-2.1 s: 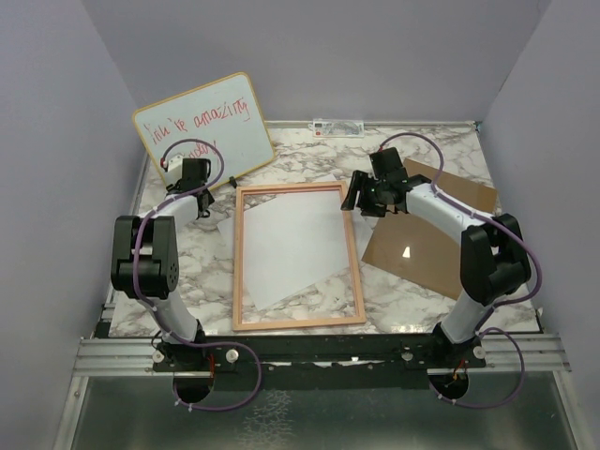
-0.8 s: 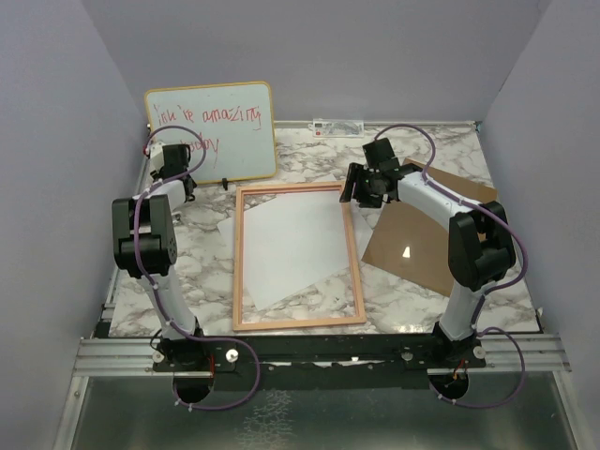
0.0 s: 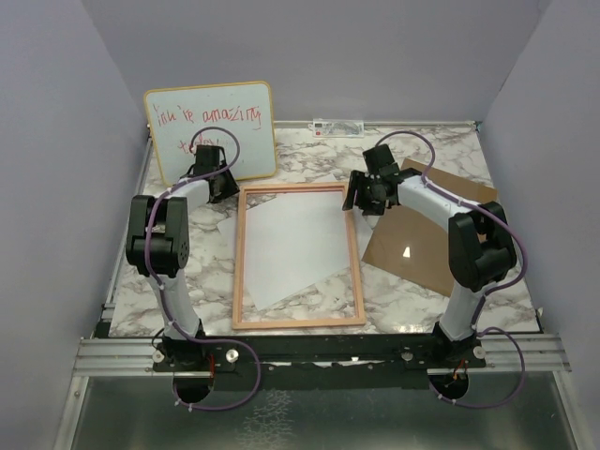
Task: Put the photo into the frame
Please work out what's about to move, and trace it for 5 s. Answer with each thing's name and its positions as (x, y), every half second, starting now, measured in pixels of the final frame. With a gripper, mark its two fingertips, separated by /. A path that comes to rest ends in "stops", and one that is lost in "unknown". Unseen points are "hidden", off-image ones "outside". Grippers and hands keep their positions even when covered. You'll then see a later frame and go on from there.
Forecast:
yellow-edged whiteboard: (210, 133) (208, 128) (207, 121) stops
wooden picture frame: (297, 255) (298, 255) (298, 255) (298, 255) (296, 252) (290, 244) stops
robot's left gripper: (225, 195)/(235, 190) (222, 184)/(234, 180) (220, 184)/(233, 179) (217, 193)/(236, 186) (220, 193)/(240, 185) (235, 190)/(258, 182) (284, 174)/(308, 166) (362, 201)/(384, 200) (362, 206)/(384, 204) (368, 216)/(388, 211) (374, 226)/(385, 219)
robot's right gripper: (345, 208)/(363, 213) (345, 210)/(364, 215) (352, 212)/(371, 217) (345, 224)/(362, 227) (349, 228)/(353, 229) (340, 217)/(349, 219) (383, 191)/(400, 200) (414, 239)/(428, 253) (415, 248)/(428, 262) (411, 241)/(425, 254) (404, 236)/(418, 249)

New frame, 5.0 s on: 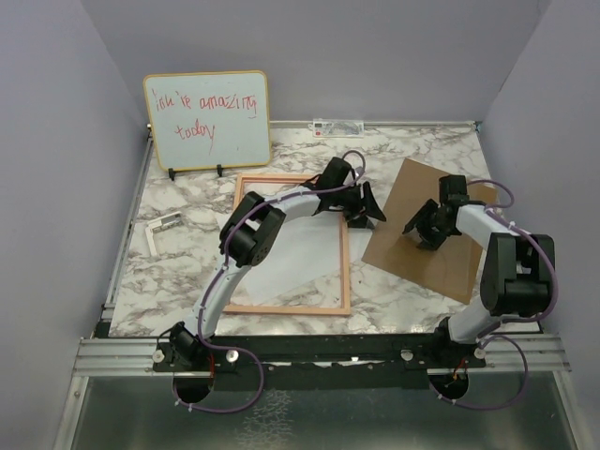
clear plastic pane: (418, 228) (418, 228) (400, 214) (371, 191) (345, 166) (342, 145) (342, 124) (337, 126) (342, 124) (326, 163) (301, 215)
robot's left gripper: (374, 226)/(385, 219) (376, 222)/(378, 221) (372, 216)/(372, 216) (345, 168)/(345, 168) (322, 138)/(323, 138) (307, 117)/(307, 117) (302, 102)/(302, 101) (286, 101)/(286, 101) (284, 109)/(284, 109) (253, 165)/(258, 148) (217, 225)/(234, 214)
robot's right gripper: (404, 236)/(418, 249) (403, 232)/(416, 245) (402, 228)/(417, 242) (406, 180)/(428, 201) (397, 180)/(411, 203) (392, 165)/(398, 190) (396, 141)/(388, 160) (399, 139)/(393, 145) (394, 139)/(393, 140) (386, 160)/(386, 160) (340, 204)/(340, 204)

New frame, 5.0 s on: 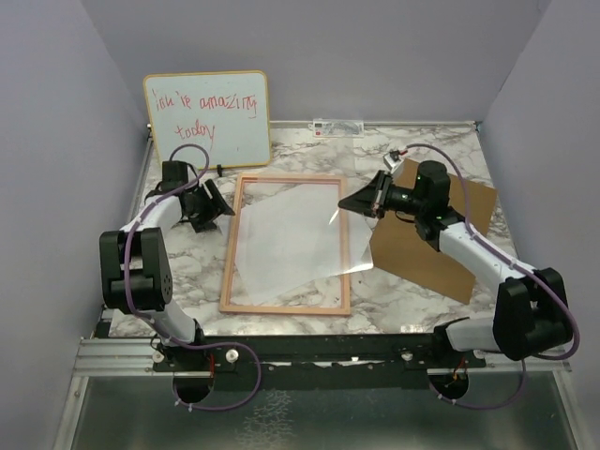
clear plastic pane: (301, 216) (291, 231) (287, 233) (286, 233) (286, 233) (285, 233) (285, 233) (285, 233) (286, 234) (288, 237) (289, 238)
robot's left gripper: (218, 224)/(234, 212) (224, 241)/(228, 238) (227, 239)/(229, 237) stops
robot's right gripper: (341, 203)/(341, 203) (318, 223)/(318, 223) (315, 222)/(315, 222) (313, 222)/(313, 222) (311, 220)/(311, 220) (310, 221)/(310, 221) (308, 221)/(308, 221) (307, 221)/(307, 221) (307, 220)/(307, 220) (310, 227)/(320, 229) (314, 224)/(331, 228)

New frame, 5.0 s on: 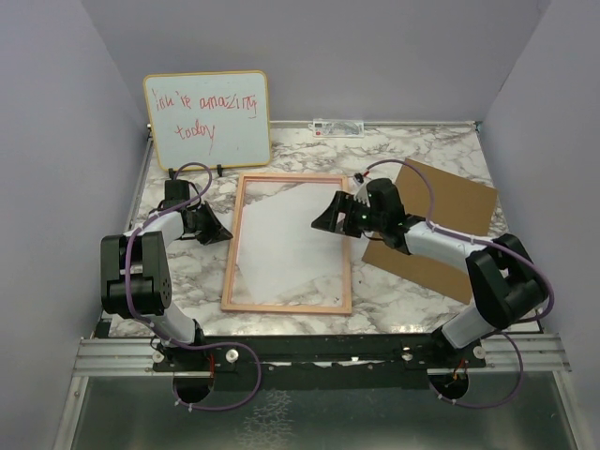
robot's right gripper: (314, 224)/(331, 229) (320, 223)/(322, 224) (322, 227)/(322, 227) (321, 221)/(321, 221) (322, 219)/(322, 219) (325, 224)/(325, 224) (326, 219)/(326, 219) (325, 217)/(326, 217) stops

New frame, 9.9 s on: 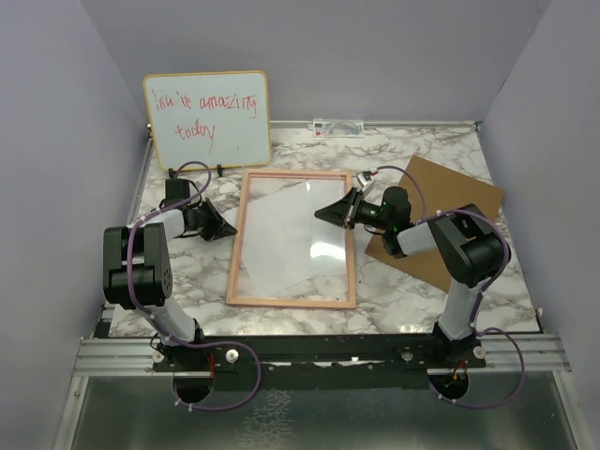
robot's right gripper: (315, 215)/(315, 215) (316, 215)/(316, 216) (319, 221)/(319, 221) (321, 227)/(321, 227) (324, 233)/(324, 233) (323, 230)/(323, 230) (321, 224)/(321, 224) (320, 221)/(321, 221) (320, 221)/(320, 221) (321, 222)/(321, 222) (322, 226)/(322, 226)

